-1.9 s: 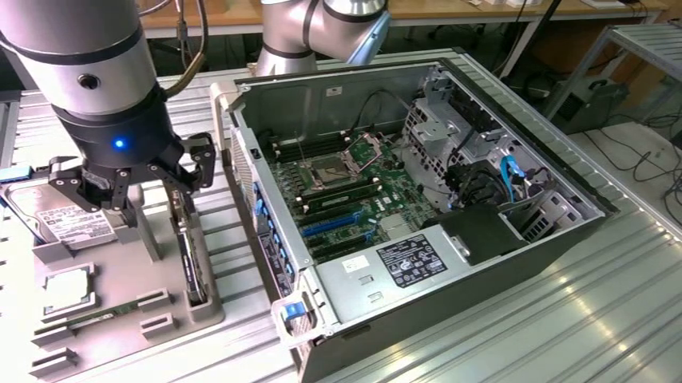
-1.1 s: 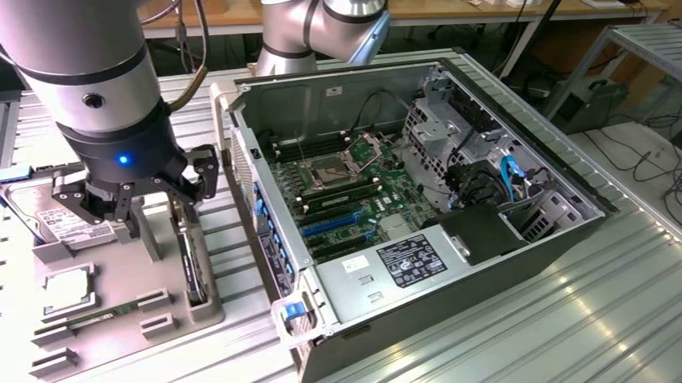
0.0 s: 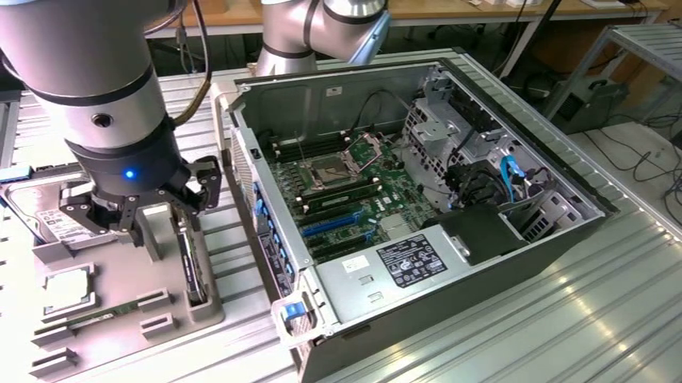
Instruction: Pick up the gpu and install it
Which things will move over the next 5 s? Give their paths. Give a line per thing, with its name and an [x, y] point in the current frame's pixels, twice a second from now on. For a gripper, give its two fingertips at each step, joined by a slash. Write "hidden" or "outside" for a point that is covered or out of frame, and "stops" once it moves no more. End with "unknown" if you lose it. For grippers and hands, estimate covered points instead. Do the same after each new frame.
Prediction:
gripper: [194, 227]/[143, 239] [195, 230]/[144, 243] [196, 233]/[145, 247] [197, 237]/[147, 251] [198, 241]/[148, 255] [200, 247]/[150, 260] [204, 247]/[155, 260] stops

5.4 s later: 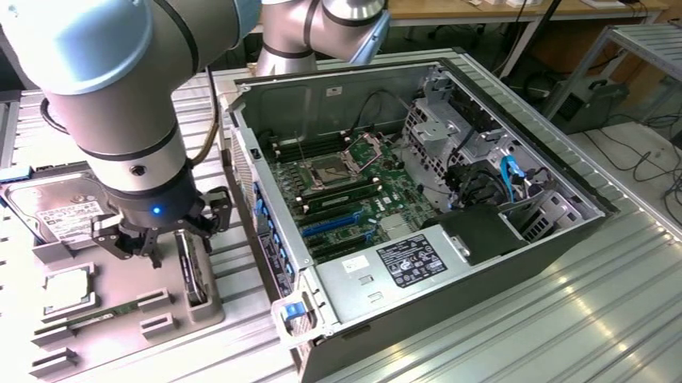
graphics card: [189, 256] [189, 256] [189, 256] [189, 256] [189, 256] [189, 256] [189, 256] [189, 256] [187, 254] [184, 247] [182, 241]
gripper: [206, 248]/[161, 262] [208, 251]/[163, 265] [208, 253]/[165, 266] [205, 255]/[173, 265] [198, 258]/[181, 264] [197, 259]/[184, 263] [198, 259]/[184, 263] [198, 259]/[184, 263] [197, 255]/[183, 259] [194, 246]/[179, 251] [192, 241]/[177, 245]

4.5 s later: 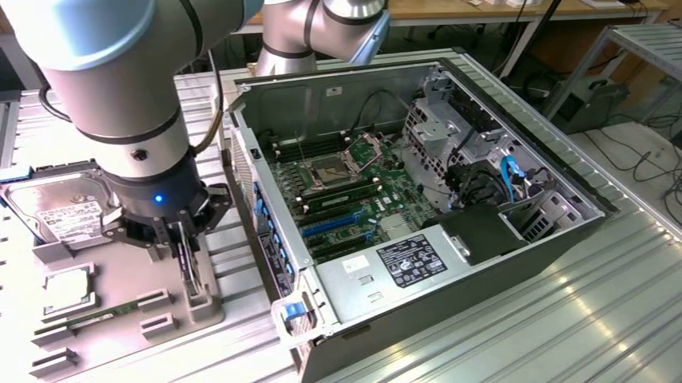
graphics card: [184, 247] [182, 241] [180, 237] [177, 232] [175, 225] [173, 219] [171, 214] [169, 210] [167, 206] [167, 204] [165, 197]
gripper: [194, 246]/[179, 251] [192, 241]/[177, 245] [190, 235]/[175, 240] [188, 229]/[173, 234] [186, 222]/[170, 227] [184, 216]/[167, 220] [182, 210]/[165, 214] [181, 204]/[163, 209] [180, 203]/[163, 208] [180, 202]/[162, 207] [178, 195]/[159, 199]

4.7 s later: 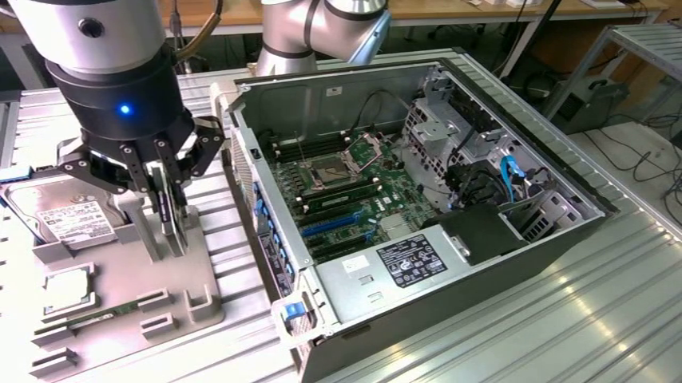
graphics card: [167, 203] [164, 192] [160, 181] [157, 171] [153, 160] [151, 157] [149, 154] [148, 151] [152, 149] [156, 147] [163, 146]
gripper: [179, 200]/[162, 205] [176, 191]/[158, 195] [173, 180]/[154, 184] [168, 165]/[148, 169] [164, 152]/[143, 156] [159, 152]/[137, 155] [159, 150]/[137, 154] [159, 146]/[137, 150] [161, 145]/[139, 149] [167, 144]/[146, 148] [173, 143]/[152, 147]

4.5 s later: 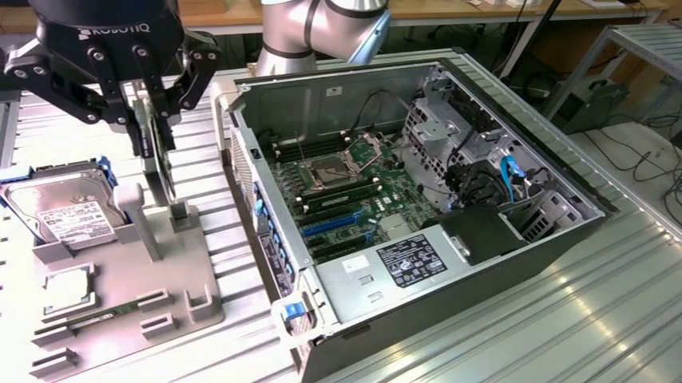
graphics card: [156, 147] [163, 146] [171, 144] [179, 143] [187, 142] [195, 141] [203, 139] [211, 137] [219, 136] [227, 134] [235, 132]
gripper: [167, 144]/[146, 148] [173, 143]/[152, 147] [182, 142]/[161, 145] [189, 141]/[168, 144] [195, 139]/[175, 143] [202, 138]/[182, 142] [208, 137]/[188, 141] [214, 136]/[195, 140] [225, 134]/[206, 138] [232, 133]/[213, 137] [241, 132]/[222, 135]

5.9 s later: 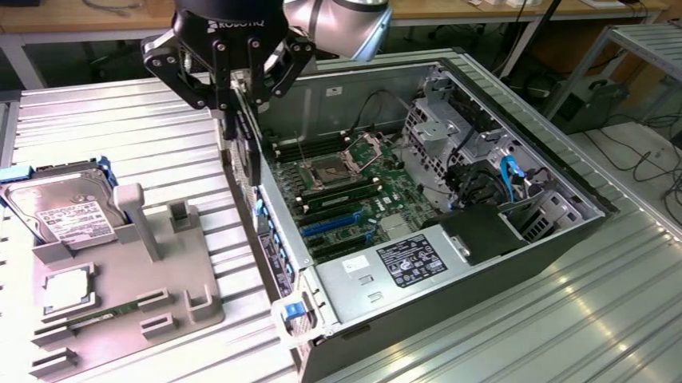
graphics card: [247, 131] [255, 129] [263, 128] [271, 127] [279, 126] [285, 126] [292, 124] [299, 123] [309, 122] [320, 120] [330, 119]
gripper: [252, 130]/[234, 133] [259, 129]/[241, 132] [266, 127]/[248, 131] [272, 126]/[255, 130] [279, 125]/[262, 128] [286, 124]/[269, 127] [292, 123]/[276, 126] [300, 122]/[284, 125] [309, 120]/[293, 123] [321, 119]/[306, 121] [330, 117]/[315, 120]

